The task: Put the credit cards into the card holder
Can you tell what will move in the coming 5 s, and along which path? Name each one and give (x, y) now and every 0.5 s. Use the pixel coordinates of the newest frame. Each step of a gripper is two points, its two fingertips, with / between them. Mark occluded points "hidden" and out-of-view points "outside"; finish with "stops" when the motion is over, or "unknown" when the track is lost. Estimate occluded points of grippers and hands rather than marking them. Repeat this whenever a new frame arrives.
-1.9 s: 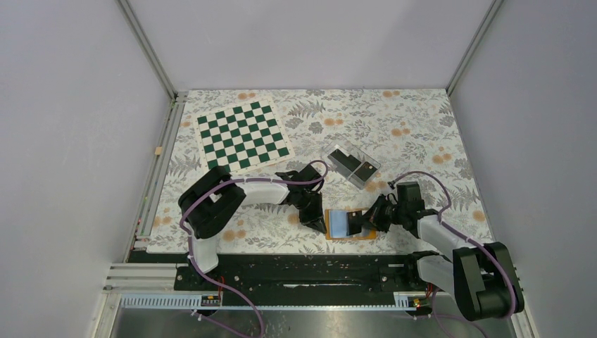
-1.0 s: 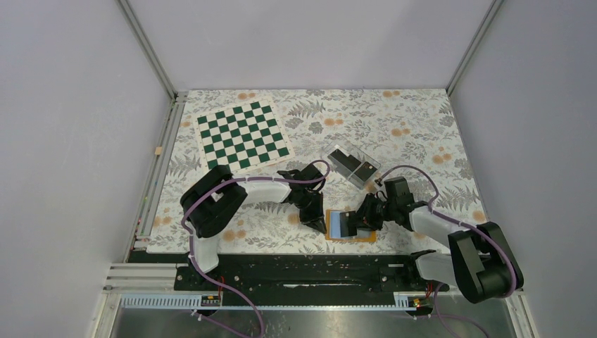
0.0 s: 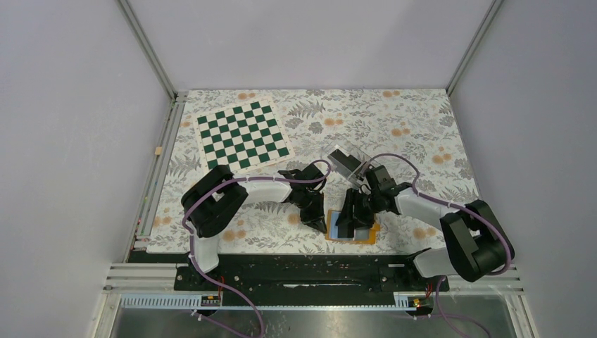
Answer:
robot's left gripper: (326, 231)/(326, 231) (324, 233)/(324, 233) (327, 232)/(328, 232) (327, 231)/(328, 230) (325, 228)/(328, 227) (323, 231)/(324, 230) (316, 229)/(323, 228) (322, 225)/(329, 223) (327, 226)/(334, 224) stops
robot's right gripper: (336, 224)/(347, 228) (325, 224)/(339, 228) (328, 225)/(347, 226) (331, 225)/(350, 225) (333, 228)/(349, 228) (337, 231)/(347, 231) (338, 232)/(344, 232) (347, 235)/(347, 235) stops

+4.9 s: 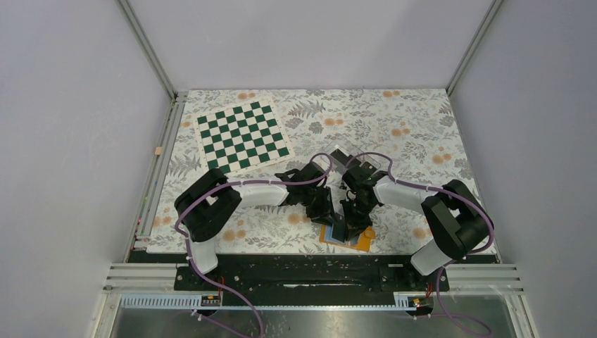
orange card holder with blue sleeves: (346, 232) (343, 232) (333, 230) (321, 227) stops
clear plastic box with black cards: (354, 164) (354, 164) (354, 164) (354, 164) (354, 164) (354, 164) (354, 164) (350, 168) (344, 173) (332, 180) (316, 188)
robot's left gripper: (333, 224)/(337, 223) (334, 225)/(335, 225) (317, 221)/(318, 221) (324, 222)/(329, 222) (339, 229)/(348, 228) (332, 202)/(339, 197) (313, 198)/(323, 194) (308, 202)/(319, 199) (308, 203)/(318, 200) (311, 197)/(322, 193) (316, 195)/(326, 191)
robot's right gripper: (347, 239)/(347, 239) (346, 236)/(346, 236) (348, 233)/(348, 233) (347, 234)/(347, 234) (350, 236)/(350, 236) (353, 217)/(353, 217) (359, 174)/(371, 177) (367, 179)/(379, 183) (370, 176)/(371, 176) (363, 179)/(364, 179) (341, 191)/(348, 193)

